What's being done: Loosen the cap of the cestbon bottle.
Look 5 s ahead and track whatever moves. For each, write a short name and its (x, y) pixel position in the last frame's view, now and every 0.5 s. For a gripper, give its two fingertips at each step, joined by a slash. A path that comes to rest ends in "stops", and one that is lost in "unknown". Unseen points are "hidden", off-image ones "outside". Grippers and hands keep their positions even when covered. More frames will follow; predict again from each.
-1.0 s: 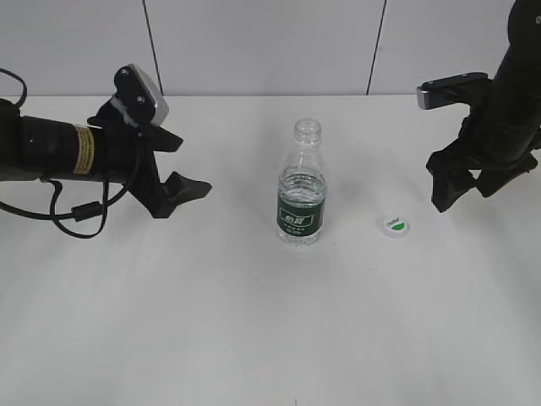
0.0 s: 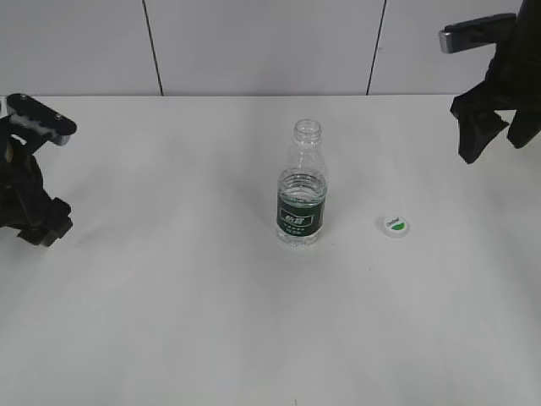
robot's left gripper: (8, 202)/(49, 226) outside/(4, 252) outside outside outside outside stops
robot's right gripper: (471, 162)/(511, 147) (489, 138)/(531, 129) (525, 84)/outside outside outside outside outside outside outside outside outside

